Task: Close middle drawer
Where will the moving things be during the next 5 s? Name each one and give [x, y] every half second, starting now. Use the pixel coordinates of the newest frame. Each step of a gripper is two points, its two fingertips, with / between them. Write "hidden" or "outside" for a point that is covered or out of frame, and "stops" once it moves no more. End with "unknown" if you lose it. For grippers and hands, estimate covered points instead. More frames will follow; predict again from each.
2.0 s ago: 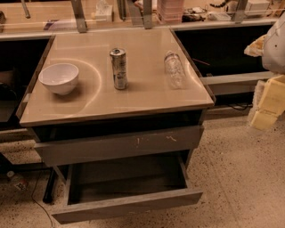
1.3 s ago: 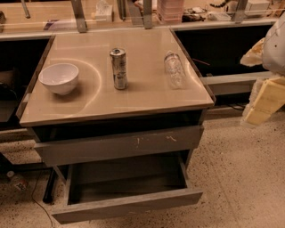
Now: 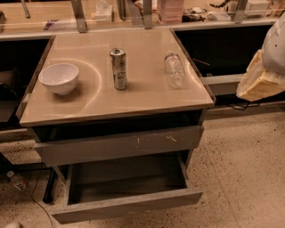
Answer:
robot gripper: [240, 88]/[238, 95] [239, 85]/[237, 93] [225, 103]/[222, 111] [206, 139]/[204, 146] [196, 158]/[194, 164] [192, 177]/[190, 184] [188, 197]/[186, 204] [185, 210]/[183, 217] [181, 212]/[180, 218] [177, 209]/[177, 214] [173, 205]/[174, 211]

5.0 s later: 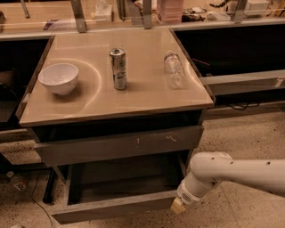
gray wooden drawer: [127, 189] [127, 189] [127, 189] [127, 188] [127, 186] [127, 185] [126, 183] [126, 183] [126, 183] [125, 177] [125, 174]
robot gripper: [173, 205]/[174, 211] [172, 205]/[173, 210] [171, 204]/[173, 209] [171, 200]/[172, 205] [169, 198]/[170, 203] [166, 196]/[167, 201] [163, 194]/[164, 199] [162, 193]/[163, 201] [160, 191]/[159, 207] [165, 182]/[155, 211] [164, 184]/[156, 209]

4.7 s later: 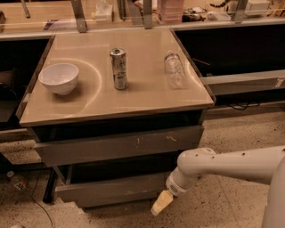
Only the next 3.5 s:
gray wooden drawer: [125, 175] [125, 174] [125, 174] [125, 174] [125, 172] [125, 171] stops
robot gripper: [167, 179]/[154, 213] [163, 186]/[158, 208] [160, 193]/[161, 198] [159, 184]/[160, 189] [158, 180]/[159, 186] [159, 180]/[160, 185] [159, 180]/[160, 185] [161, 171]/[153, 196]

